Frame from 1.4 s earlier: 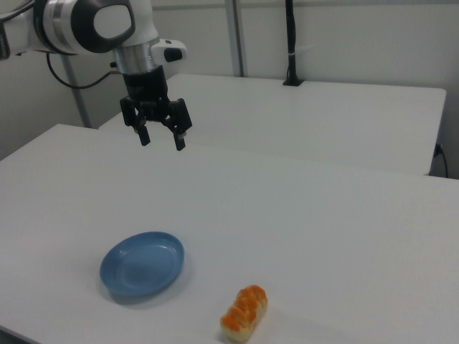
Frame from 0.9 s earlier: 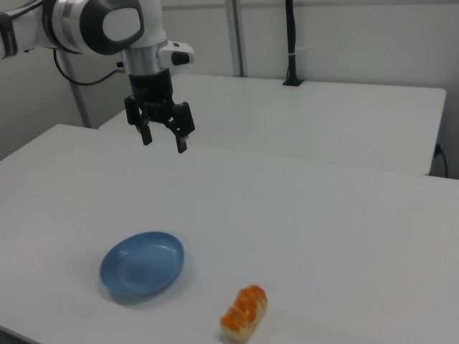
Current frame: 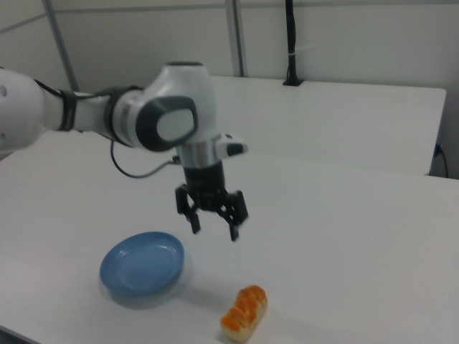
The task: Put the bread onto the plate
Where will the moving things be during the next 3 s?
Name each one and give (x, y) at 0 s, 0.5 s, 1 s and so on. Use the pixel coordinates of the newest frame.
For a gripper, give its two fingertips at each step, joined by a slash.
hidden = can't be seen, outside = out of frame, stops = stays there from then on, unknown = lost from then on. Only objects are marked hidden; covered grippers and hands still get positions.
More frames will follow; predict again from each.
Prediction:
golden bread loaf: (245, 313) (244, 313) (214, 276) (184, 239) (158, 229) (138, 250) (138, 250)
gripper: (234, 237)/(199, 231) (260, 292)/(224, 283) (259, 316)/(236, 311) (228, 249)/(218, 247) (146, 227)/(136, 225) (155, 231)/(126, 228) (168, 149)/(139, 145)

